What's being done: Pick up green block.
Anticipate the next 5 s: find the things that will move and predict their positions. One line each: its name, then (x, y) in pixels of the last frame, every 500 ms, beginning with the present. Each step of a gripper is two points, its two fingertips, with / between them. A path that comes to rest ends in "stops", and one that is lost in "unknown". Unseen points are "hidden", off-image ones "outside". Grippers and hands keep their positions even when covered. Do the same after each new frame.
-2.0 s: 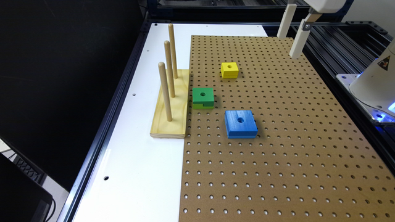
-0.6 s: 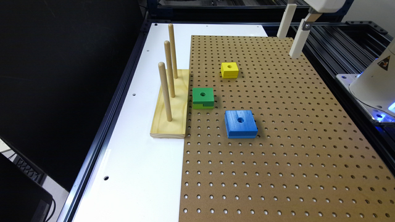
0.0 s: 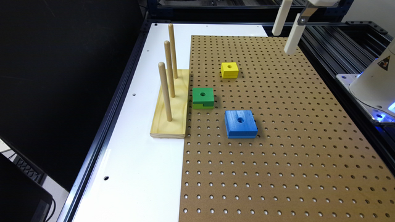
robot gripper: (288, 53)/(276, 34) (263, 56)/(254, 36) (256, 57)/(248, 38) (248, 53)/(241, 34) (230, 54)/(225, 35) (224, 56)/(219, 37) (221, 57)/(217, 38) (220, 58)/(216, 39) (217, 70)/(214, 51) (214, 71)/(211, 51) (211, 71)/(208, 51)

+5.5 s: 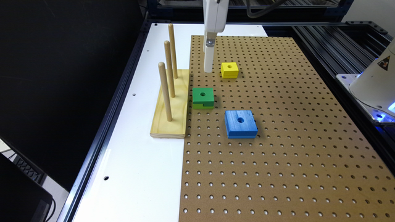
robot gripper: (207, 72)/(206, 52) (207, 82)/(206, 62) (207, 91)/(206, 70) (207, 93)/(205, 73) (206, 100)/(204, 79) (206, 106)/(204, 85) (205, 109)/(203, 89) (204, 110)/(203, 91) stops

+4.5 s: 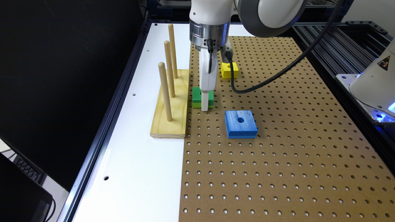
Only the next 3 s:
green block: (202, 97) (202, 97) (202, 97) (202, 93) (202, 87) (203, 79) (204, 73)
robot gripper: (204, 110)/(203, 93) (204, 110)/(203, 93) (204, 110)/(203, 93) (204, 106)/(203, 89) (204, 100)/(203, 83) (205, 92)/(203, 75) (205, 86)/(204, 70)

